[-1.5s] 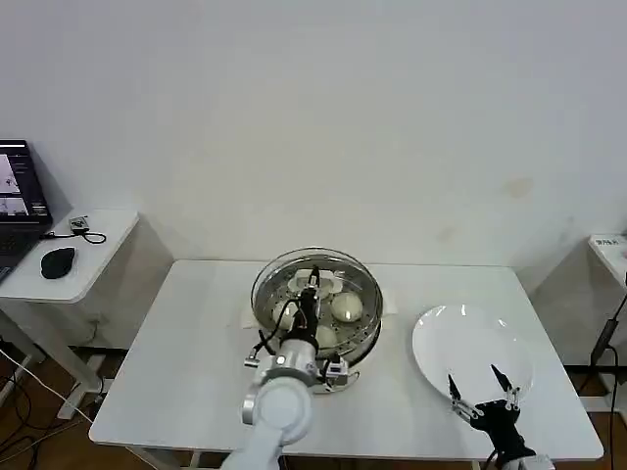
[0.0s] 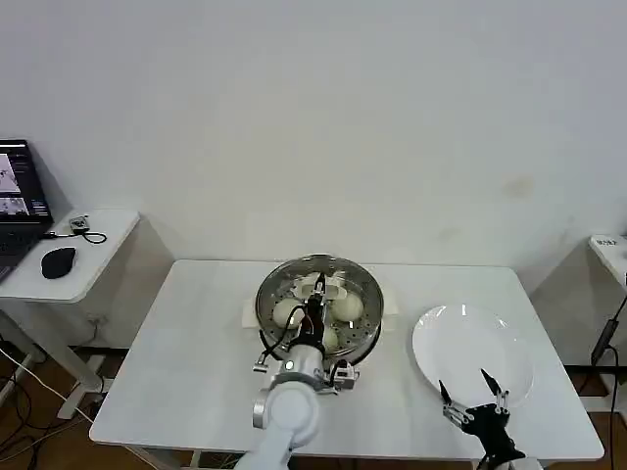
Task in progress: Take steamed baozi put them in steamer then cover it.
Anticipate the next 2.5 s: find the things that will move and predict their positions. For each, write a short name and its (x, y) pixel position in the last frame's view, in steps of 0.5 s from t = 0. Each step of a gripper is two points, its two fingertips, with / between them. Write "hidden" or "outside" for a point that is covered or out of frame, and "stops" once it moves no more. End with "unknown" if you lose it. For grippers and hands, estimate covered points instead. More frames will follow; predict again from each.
robot's left gripper: (330, 267)/(330, 291) (328, 267)/(330, 291) (312, 273)/(319, 299) (212, 297)/(251, 314) (158, 351)/(201, 350) (147, 370)/(190, 365)
robot's right gripper: (443, 375)/(479, 367) (440, 377)/(476, 368) (438, 379)/(473, 369) (433, 376)/(469, 367) (432, 384)/(469, 374) (425, 384)/(461, 373)

